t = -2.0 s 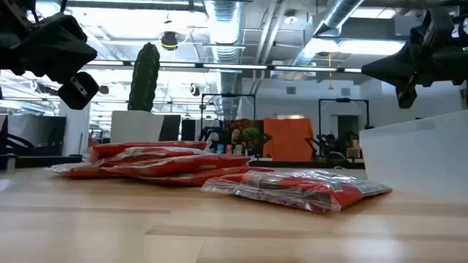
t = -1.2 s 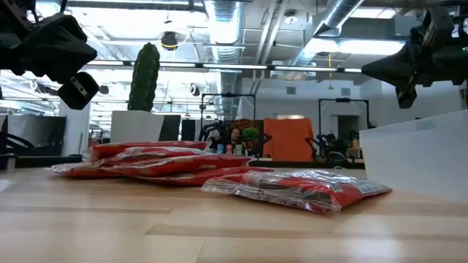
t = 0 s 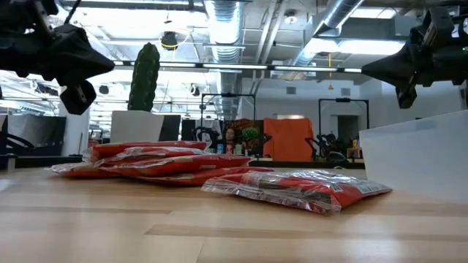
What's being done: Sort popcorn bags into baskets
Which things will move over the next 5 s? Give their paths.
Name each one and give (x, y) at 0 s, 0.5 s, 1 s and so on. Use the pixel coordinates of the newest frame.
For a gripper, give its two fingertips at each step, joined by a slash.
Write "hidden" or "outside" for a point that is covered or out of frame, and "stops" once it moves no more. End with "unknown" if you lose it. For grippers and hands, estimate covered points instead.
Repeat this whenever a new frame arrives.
red popcorn bag: (148, 150) (148, 150) (148, 150) (148, 150) (148, 150) (148, 150) (148, 150) (153, 149) (158, 149) (164, 143) (213, 119)
red popcorn bag: (156, 156) (156, 156) (156, 156) (156, 156) (156, 156) (156, 156) (156, 156) (160, 156) (165, 155) stops
robot's left gripper: (113, 64)/(113, 64) (127, 72)/(127, 72) (126, 54)/(126, 40) (126, 42)/(128, 20) (89, 109)/(108, 93) (91, 128)/(111, 110) (87, 144)/(108, 124) (95, 168)/(117, 149) (96, 178)/(119, 160) (98, 178)/(120, 159) (114, 164)/(133, 142)
robot's right gripper: (362, 70)/(362, 73) (362, 64)/(361, 67) (365, 32)/(364, 37) (319, 3)/(322, 19) (235, 71)/(248, 89) (203, 126)/(219, 143) (200, 126)/(216, 143) (197, 143)/(213, 159) (190, 140)/(202, 156) (197, 144)/(197, 145) (226, 96)/(226, 96)

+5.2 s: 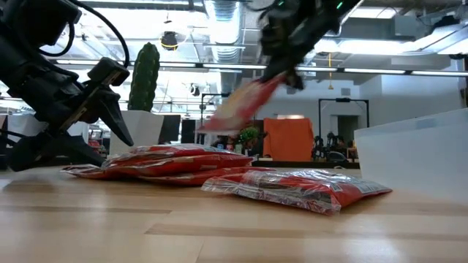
red popcorn bag: (242, 105) (384, 58) hidden hidden hidden hidden hidden hidden hidden hidden hidden
robot's left gripper: (114, 163)/(133, 142) (113, 164)/(132, 143) (112, 165)/(131, 144) (112, 165)/(131, 144) (112, 165)/(131, 144) (112, 165)/(131, 144) (111, 165)/(130, 144) (105, 154)/(121, 129) (145, 116)/(157, 93) (144, 138)/(152, 124) (146, 168)/(151, 161)
robot's right gripper: (264, 78)/(264, 78) (382, 25)/(382, 25) outside outside outside outside (444, 52)/(419, 73) (306, 85)/(299, 98) (227, 108)/(243, 126) (217, 137)/(237, 154) (220, 141)/(241, 157)

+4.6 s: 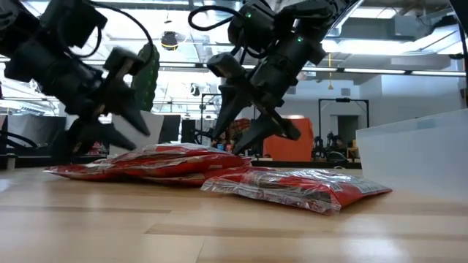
red popcorn bag: (167, 155) (168, 155) (170, 156) (194, 143) (223, 128) (253, 113) (359, 71) (420, 81) (429, 116) (432, 146) (430, 162)
robot's left gripper: (140, 149)/(149, 136) (146, 168)/(151, 162) (148, 170)/(152, 164) (148, 170)/(153, 164) (147, 169)/(152, 164) (156, 150)/(160, 144) (156, 151)/(160, 145) (159, 152)/(163, 146) stops
robot's right gripper: (217, 137)/(237, 154) (220, 142)/(242, 157) (213, 150)/(235, 165) (207, 149)/(220, 160) (210, 133)/(210, 134) (245, 88)/(245, 89) (345, 27)/(345, 28) (429, 49)/(429, 51) (435, 80)/(438, 83) (442, 102)/(454, 113) (452, 108)/outside

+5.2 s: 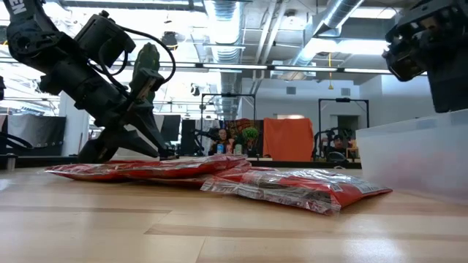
red popcorn bag: (216, 167) (216, 167) (216, 167) (216, 167) (218, 167) (220, 167) (219, 167) (220, 164) (254, 131) (353, 76) (437, 85)
red popcorn bag: (133, 164) (133, 164) (134, 164) (140, 164) (151, 164) (162, 164) (162, 164) (162, 164) (156, 164) (152, 164) (152, 164)
robot's left gripper: (162, 153)/(166, 147) (178, 133)/(181, 127) (184, 148)/(184, 147) (192, 166)/(192, 166) (199, 176)/(199, 176) (197, 177)/(197, 177) (198, 177)/(198, 177) (199, 177)/(199, 177) (205, 133)/(205, 133) (202, 111)/(202, 111) (201, 112)/(201, 112)
robot's right gripper: (441, 111)/(460, 127) (356, 64)/(372, 82) (273, 106)/(290, 123) (247, 139)/(265, 156) (229, 156)/(248, 171) (248, 154)/(267, 165) (232, 157)/(249, 170) (236, 166)/(237, 168) (250, 129)/(251, 130) (335, 68)/(336, 70) (464, 70)/(466, 72)

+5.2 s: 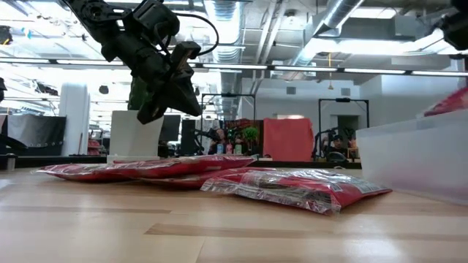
red popcorn bag: (152, 164) (152, 164) (152, 164) (152, 164) (152, 164) (152, 164) (155, 164) (163, 164) (174, 164) hidden hidden
robot's left gripper: (201, 113)/(201, 113) (201, 113)/(201, 113) (201, 113)/(201, 113) (167, 108)/(167, 108) (119, 152)/(119, 152) (123, 166)/(123, 166) (137, 142)/(137, 142) (152, 168)/(152, 168) (162, 181)/(162, 181) (164, 180)/(164, 180) (166, 179)/(166, 179)
robot's right gripper: outside outside outside (436, 63)/(455, 74) (290, 72)/(306, 88) (231, 121)/(245, 137) (214, 128)/(226, 144) (220, 137)/(234, 151) (236, 153)/(252, 164) (227, 158)/(244, 172) (220, 162)/(232, 172)

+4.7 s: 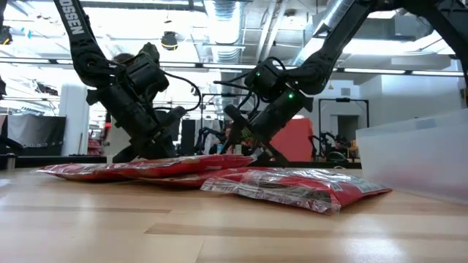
red popcorn bag: hidden hidden (217, 145) (354, 91) (412, 79) (419, 96) (424, 116) (423, 145) (423, 153) stops
robot's left gripper: (165, 179)/(165, 179) (166, 179)/(166, 179) (175, 136)/(175, 136) (175, 95)/(175, 95) (172, 101)/(172, 101) (170, 104)/(170, 104) (169, 105)/(169, 105) (168, 103)/(168, 103) (162, 97)/(162, 97) (145, 82)/(145, 82) (164, 144)/(164, 144)
robot's right gripper: (219, 159)/(236, 176) (224, 166)/(227, 169) (236, 136)/(237, 137) (339, 77)/(339, 77) (398, 58)/(396, 60) (402, 80)/(398, 83) (414, 92)/(406, 98) (416, 79)/(392, 100) (303, 65)/(301, 82) (248, 116)/(251, 132) (237, 131)/(246, 143)

